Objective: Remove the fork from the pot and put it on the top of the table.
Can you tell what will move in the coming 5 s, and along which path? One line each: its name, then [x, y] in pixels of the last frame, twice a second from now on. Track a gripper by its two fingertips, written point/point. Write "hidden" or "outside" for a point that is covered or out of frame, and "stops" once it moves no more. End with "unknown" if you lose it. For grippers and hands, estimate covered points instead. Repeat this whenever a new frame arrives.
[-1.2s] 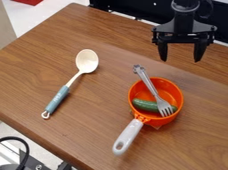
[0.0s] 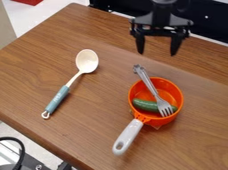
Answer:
gray fork: [154, 92] [154, 92] [154, 92] [154, 92] [154, 92] [156, 92] [159, 93] [159, 94] [161, 86] [147, 60] [126, 36]
black gripper: [141, 54]/[173, 55] [134, 58]/[169, 58] [135, 77]/[172, 74] [136, 89]/[171, 86] [138, 95]/[172, 93] [145, 98]/[169, 97] [152, 101]/[165, 100] [153, 101]/[164, 100] [156, 93]/[167, 92] [142, 67]/[152, 66] [122, 43]/[132, 42]

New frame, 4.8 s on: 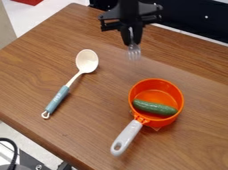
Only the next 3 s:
gray fork: [132, 38] [121, 35] [118, 43] [112, 51] [111, 52] stops
black gripper: [127, 45]/[137, 44] [117, 42]/[126, 41] [113, 47]/[123, 45] [107, 52]/[120, 50] [102, 53]/[125, 50] [102, 51]/[129, 48] [103, 48]/[133, 45]

